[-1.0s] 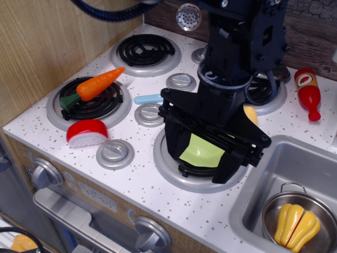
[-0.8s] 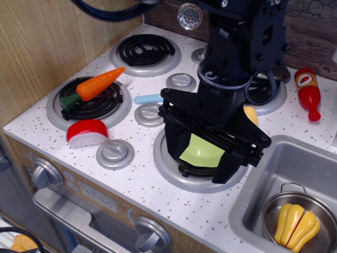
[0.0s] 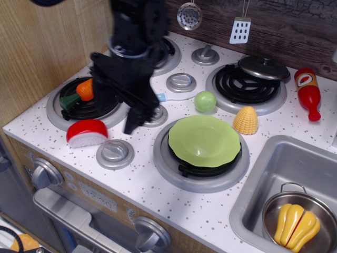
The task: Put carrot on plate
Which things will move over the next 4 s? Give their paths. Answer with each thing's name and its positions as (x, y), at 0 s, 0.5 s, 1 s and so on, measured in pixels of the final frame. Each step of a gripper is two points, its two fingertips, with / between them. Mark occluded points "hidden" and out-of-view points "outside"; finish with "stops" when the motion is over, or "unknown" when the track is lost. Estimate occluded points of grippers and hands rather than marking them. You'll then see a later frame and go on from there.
orange toy carrot: (92, 89) (92, 89) (92, 89) (93, 89) (95, 90) (122, 71) (178, 93) (189, 110) (199, 128)
black robot gripper: (101, 110)/(128, 132) (83, 81)/(106, 102) (80, 73)/(101, 93) (83, 83)/(102, 102) (91, 88)/(104, 101) (120, 68)/(133, 81) (172, 91)/(187, 105) (180, 103)/(199, 121) (189, 115)/(210, 137)

